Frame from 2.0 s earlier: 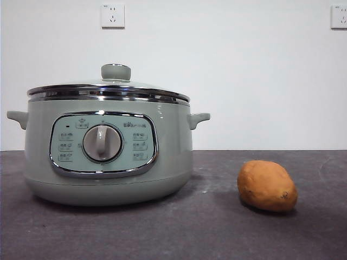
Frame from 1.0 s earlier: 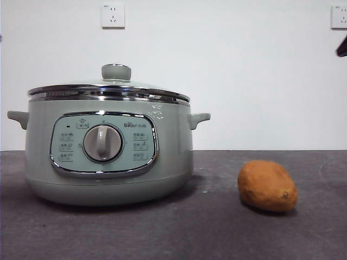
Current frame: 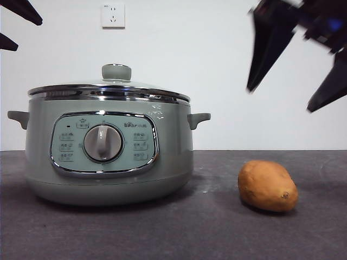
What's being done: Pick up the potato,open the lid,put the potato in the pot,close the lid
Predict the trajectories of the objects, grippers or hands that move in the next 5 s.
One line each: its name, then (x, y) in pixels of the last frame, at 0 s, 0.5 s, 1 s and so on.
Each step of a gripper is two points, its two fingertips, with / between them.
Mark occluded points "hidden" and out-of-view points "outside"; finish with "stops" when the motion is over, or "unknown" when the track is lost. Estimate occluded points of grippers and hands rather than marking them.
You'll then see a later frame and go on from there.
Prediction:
orange-brown potato: (267, 186) (269, 185) (281, 168) (295, 109) (300, 106) (299, 105) (262, 91) (183, 62) hidden hidden hidden
glass pot lid with knob: (110, 87) (110, 87) (110, 87) (110, 87) (110, 87) (105, 73) (95, 43) hidden hidden hidden hidden
left gripper: (41, 23)/(17, 48) (41, 24)/(17, 48) (48, 21)/(24, 45) (91, 20)/(67, 37) (134, 68)/(104, 73) (129, 60)/(100, 61) (119, 23)/(89, 23) outside outside outside outside
right gripper: (249, 91)/(310, 110) (235, 181)/(296, 184) (249, 176)/(304, 169) (261, 116)/(322, 112) (265, 113)/(327, 108) (264, 113)/(326, 108) (230, 97)/(287, 96) (158, 64)/(203, 71) (102, 129)/(147, 135) (92, 156)/(142, 161) (117, 74)/(161, 83)

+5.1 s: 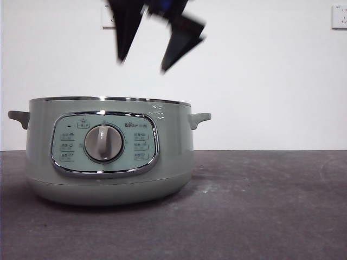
glass pot lid with knob: hidden (84, 44) (110, 83) (110, 86) (110, 88) stops
left gripper: outside (109, 25)/(80, 23) (134, 71)/(105, 71) (135, 76)/(106, 77) (135, 80)/(105, 81) (133, 75)/(101, 78) outside outside (44, 7)/(41, 11) (42, 21)/(39, 26) outside
right gripper: (121, 62)/(163, 72) outside outside outside outside outside outside outside (286, 31)/(291, 37) (294, 41)/(300, 47) (294, 41)/(300, 47)

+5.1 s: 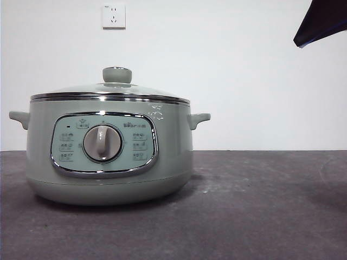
right gripper: (294, 41)/(300, 47) (294, 41)/(300, 47) (304, 35)/(310, 41) outside outside outside outside outside outside outside outside

